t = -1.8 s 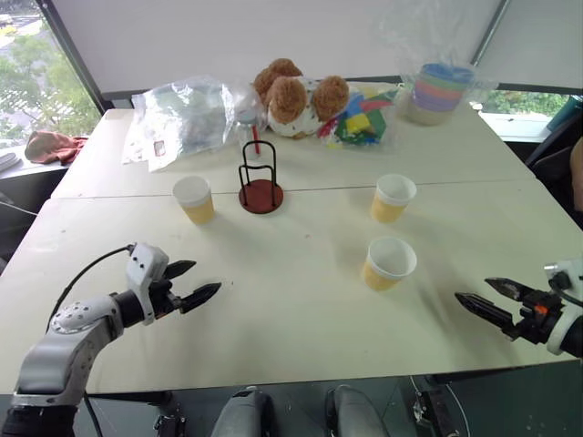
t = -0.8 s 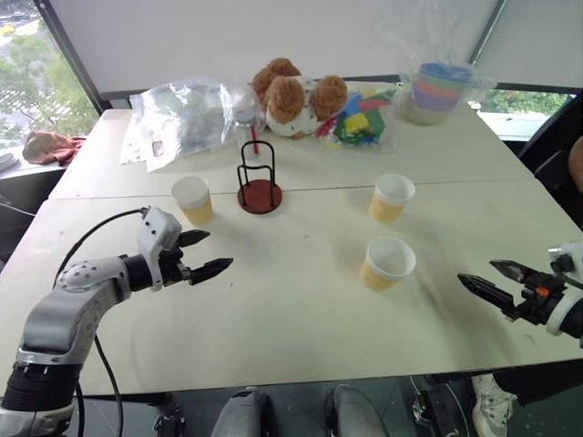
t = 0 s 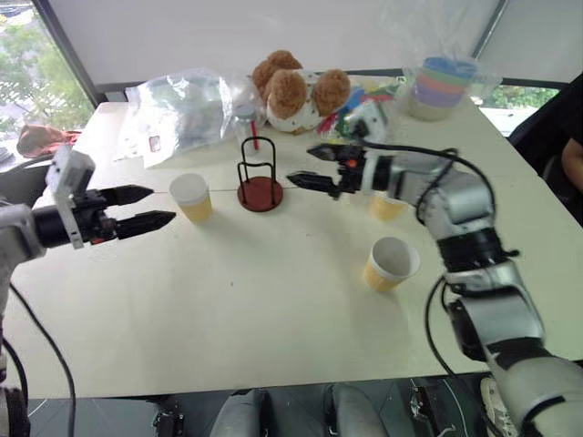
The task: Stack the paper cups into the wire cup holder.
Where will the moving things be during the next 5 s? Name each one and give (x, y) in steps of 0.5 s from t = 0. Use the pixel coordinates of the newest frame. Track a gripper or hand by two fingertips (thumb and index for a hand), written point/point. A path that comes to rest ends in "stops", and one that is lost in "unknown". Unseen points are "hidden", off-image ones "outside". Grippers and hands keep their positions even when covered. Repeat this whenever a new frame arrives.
black wire cup holder with wooden base: (260, 182) (252, 180) (246, 184) (244, 187) (246, 190) (248, 188) (259, 166) (272, 199) (285, 245) (282, 244) (285, 249)
yellow and white paper cup: (388, 264) (382, 261) (378, 260) (375, 259) (375, 259) (376, 259) (378, 261) (380, 262) (381, 262) hidden hidden
yellow and white paper cup: (392, 198) (386, 196) (381, 194) (377, 193) (377, 193) (378, 193) (380, 195) (384, 196) stops
yellow and white paper cup: (192, 198) (185, 200) (179, 201) (176, 202) (176, 202) (176, 202) (179, 201) (183, 200) (188, 199) stops
left gripper: (154, 190)/(177, 214) (159, 212)/(185, 232) (159, 210)/(187, 230) (162, 208)/(190, 227) (167, 208)/(194, 227) (170, 211)/(196, 230) (182, 212)/(205, 236) (186, 213)/(208, 237) (189, 215)/(209, 238) (193, 215)/(212, 238) (196, 213)/(215, 235)
right gripper: (306, 150)/(285, 177) (268, 159)/(250, 175) (258, 162)/(250, 170) (253, 162)/(247, 171) (252, 166)/(240, 186) (243, 178)/(238, 194) (247, 165)/(245, 174) (255, 195)/(253, 203) (265, 237)/(261, 245) (263, 225)/(259, 231) (267, 222)/(250, 243)
human hand: outside (565, 215)/(577, 228) (552, 201)/(565, 218) (547, 197)/(561, 216) (550, 201)/(564, 222) (547, 199)/(561, 219) (552, 200)/(567, 220) outside outside outside outside

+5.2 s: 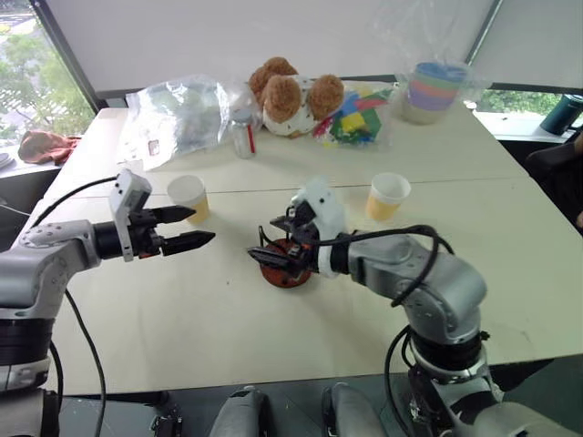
yellow and white paper cup: hidden (387, 263) (387, 263) (384, 221) (381, 180) (342, 188) (315, 222) (292, 250) stops
yellow and white paper cup: (387, 197) (387, 197) (387, 197) (387, 197) (387, 197) (387, 197) (387, 197) (387, 197) (387, 197) (389, 199) (391, 168)
left gripper: (197, 211)/(216, 234) (211, 208)/(222, 238) (229, 233)/(232, 273) (222, 231)/(227, 269) (216, 229)/(222, 266) (212, 227)/(220, 262) (213, 226)/(224, 260) (215, 226)/(227, 258) (229, 190)/(239, 228) (228, 208)/(238, 239) (223, 210)/(233, 241)
right gripper: (269, 222)/(246, 250) (343, 167)/(330, 195) (433, 238)/(416, 256) (413, 196)/(402, 208) (393, 154)/(388, 161) (345, 152)/(343, 165) (314, 171)/(314, 195) (291, 182)/(292, 215) (404, 190)/(394, 220) (401, 186)/(391, 216) (396, 164)/(388, 180)

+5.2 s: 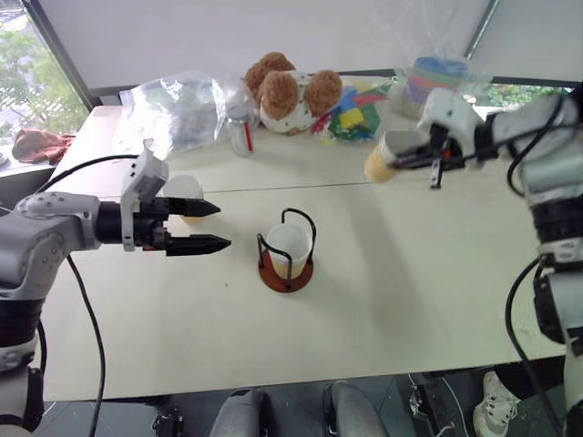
yellow and white paper cup: (392, 156) (351, 161) (324, 197) (296, 232) (293, 246) stops
yellow and white paper cup: (188, 199) (188, 199) (188, 199) (188, 199) (188, 199) (190, 199) (194, 198) (194, 196) (219, 170) (284, 131) (290, 173)
left gripper: (221, 210)/(231, 242) (218, 213)/(229, 247) (219, 214)/(230, 248) (220, 216)/(231, 249) (198, 190)/(211, 227) (166, 162)/(182, 200) (181, 167)/(191, 203) (194, 187)/(200, 211) (222, 172)/(227, 180) (279, 130)/(286, 145) (283, 171)/(288, 186)
right gripper: (394, 156)/(387, 166) (359, 160)/(355, 176) (330, 195)/(332, 211) (301, 230)/(309, 247) (315, 163)/(326, 200) (350, 125)/(340, 154) (365, 152)/(347, 175) (377, 153)/(356, 174) (385, 176)/(366, 201) (388, 212)/(373, 248) (386, 214)/(368, 248)

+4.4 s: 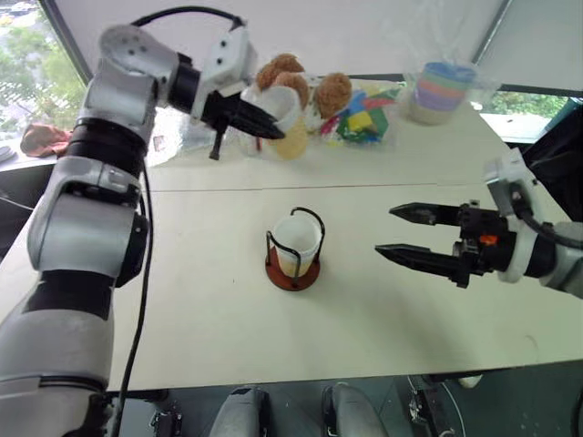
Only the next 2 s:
yellow and white paper cup: (283, 123) (289, 165) (294, 207) (299, 235) (294, 240)
left gripper: (278, 122)/(285, 137) (282, 163)/(288, 178) (287, 203)/(291, 218) (292, 203)/(279, 226) (240, 189)/(244, 204)
right gripper: (388, 211)/(374, 248) (386, 213)/(369, 248) (384, 216)/(364, 249) (388, 215)/(366, 244) (414, 213)/(385, 231)

